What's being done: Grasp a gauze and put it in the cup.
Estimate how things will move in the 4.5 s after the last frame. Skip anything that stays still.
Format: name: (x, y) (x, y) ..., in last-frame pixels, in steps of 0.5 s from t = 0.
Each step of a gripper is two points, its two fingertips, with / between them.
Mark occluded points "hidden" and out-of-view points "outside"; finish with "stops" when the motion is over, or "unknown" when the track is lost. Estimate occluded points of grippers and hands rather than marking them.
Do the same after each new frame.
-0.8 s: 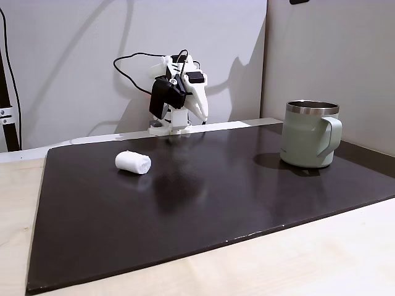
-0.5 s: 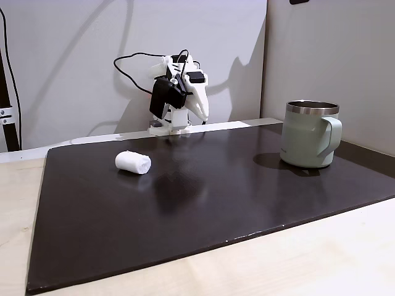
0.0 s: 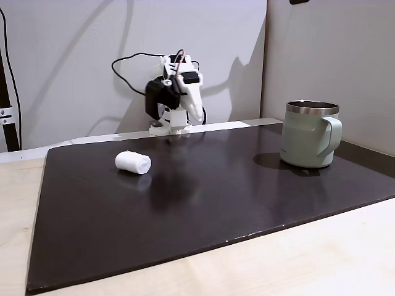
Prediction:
white gauze roll: (133, 162) (133, 162) (133, 162) (133, 162) (133, 162) (133, 161) (137, 149) (156, 92) (217, 50) (282, 56)
white robot gripper: (201, 119)/(199, 121) (178, 93)/(183, 91) (139, 100)/(158, 106) (123, 129)/(145, 131) (112, 164)/(136, 158) (120, 165)/(137, 160) (129, 155)/(140, 150) (148, 99)/(159, 94) (215, 56)/(217, 53) (286, 59)/(278, 60)

